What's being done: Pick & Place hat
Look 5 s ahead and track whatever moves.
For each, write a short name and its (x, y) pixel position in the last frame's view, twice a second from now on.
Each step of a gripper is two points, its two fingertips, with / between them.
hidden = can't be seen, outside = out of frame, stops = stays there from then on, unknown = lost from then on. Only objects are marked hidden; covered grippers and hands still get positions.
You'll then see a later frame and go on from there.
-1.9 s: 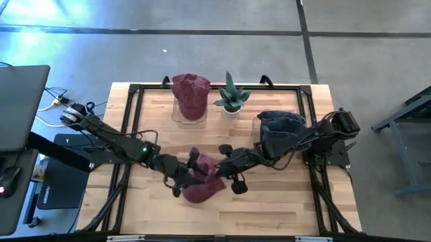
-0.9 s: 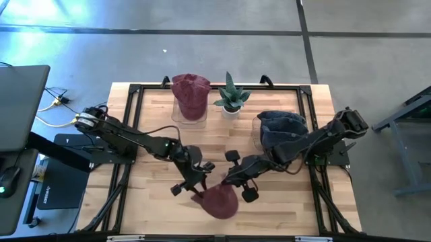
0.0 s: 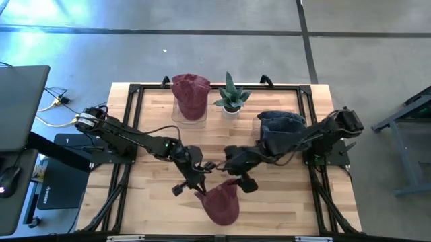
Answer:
maroon baseball cap: (220, 203) (215, 208) (213, 209) (213, 214) (212, 218) (212, 217) (210, 203) (209, 194) (210, 195) (212, 198) (214, 202)
robot's left gripper: (206, 196)/(206, 196) (203, 194)/(203, 194) (198, 199)/(198, 199) (208, 202)/(200, 209) (203, 218)/(190, 224) (195, 226)/(188, 229) (199, 183)/(194, 187) (203, 174)/(199, 179) (214, 175)/(209, 181) (215, 182)/(203, 192) (205, 201)/(195, 204)
robot's right gripper: (228, 184)/(223, 172) (237, 213)/(229, 205) (231, 211)/(230, 210) (229, 210)/(229, 210) (232, 213)/(232, 213) (232, 216)/(232, 216) (217, 187)/(217, 187) (218, 183)/(218, 183) (221, 188)/(221, 188) (224, 192)/(224, 192) (227, 190)/(227, 190)

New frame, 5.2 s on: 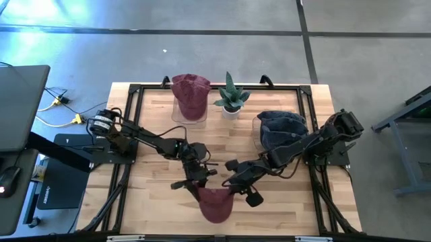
maroon baseball cap: (215, 204) (214, 201) (213, 199) (213, 196) (213, 195) (213, 197) (213, 195) (213, 182) (212, 170) (206, 146) (191, 108)
robot's left gripper: (203, 201)/(199, 203) (203, 199)/(202, 199) (201, 195)/(201, 195) (204, 193)/(204, 193) (214, 182)/(207, 190) (218, 185)/(211, 193) (219, 189)/(212, 196) (214, 194)/(214, 195) (216, 183)/(215, 183) (204, 138)/(204, 138) (195, 96)/(195, 96)
robot's right gripper: (229, 194)/(228, 193) (231, 206)/(224, 196) (237, 211)/(230, 204) (227, 197)/(227, 196) (227, 196)/(227, 196) (227, 196)/(227, 196) (228, 197)/(227, 195) (232, 199)/(229, 195) (247, 203)/(243, 199) (246, 201)/(243, 197) (245, 199)/(242, 195)

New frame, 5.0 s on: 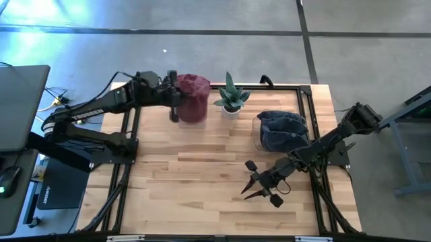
robot's left gripper: (195, 96)/(195, 96) (194, 92)/(194, 92) (195, 99)/(195, 99) (197, 109)/(197, 109) (193, 98)/(193, 98) (187, 86)/(188, 89) (192, 94)/(192, 101) (183, 90)/(184, 97) (187, 100)/(187, 101) (184, 110)/(184, 110) (178, 126)/(178, 126)
robot's right gripper: (245, 199)/(242, 195) (245, 199)/(242, 195) (245, 199)/(242, 195) (245, 199)/(242, 195) (245, 199)/(242, 195) (245, 199)/(242, 194) (245, 199)/(242, 194) (245, 199)/(242, 194) (244, 198)/(241, 193) (243, 189)/(241, 185) (262, 171)/(262, 170)

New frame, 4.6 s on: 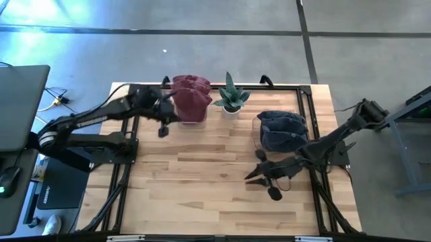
robot's left gripper: (182, 117)/(182, 117) (178, 126)/(178, 126) stops
robot's right gripper: (245, 185)/(244, 181) (265, 167)/(265, 167) (273, 167)/(273, 167) (274, 162)/(274, 162) (275, 154)/(275, 154) (274, 154)/(274, 154) (270, 145)/(270, 145) (269, 146)/(269, 146) (269, 147)/(269, 147) (269, 144)/(269, 144) (271, 139)/(271, 139)

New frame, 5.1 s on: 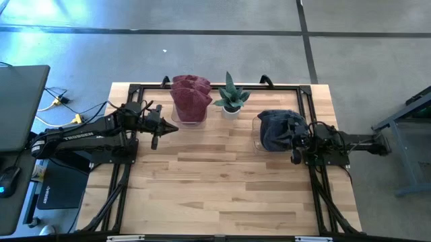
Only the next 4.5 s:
robot's left gripper: (178, 129)/(178, 129) (178, 129)/(178, 129) (168, 126)/(168, 126) (168, 131)/(168, 131) (171, 134)/(171, 134) stops

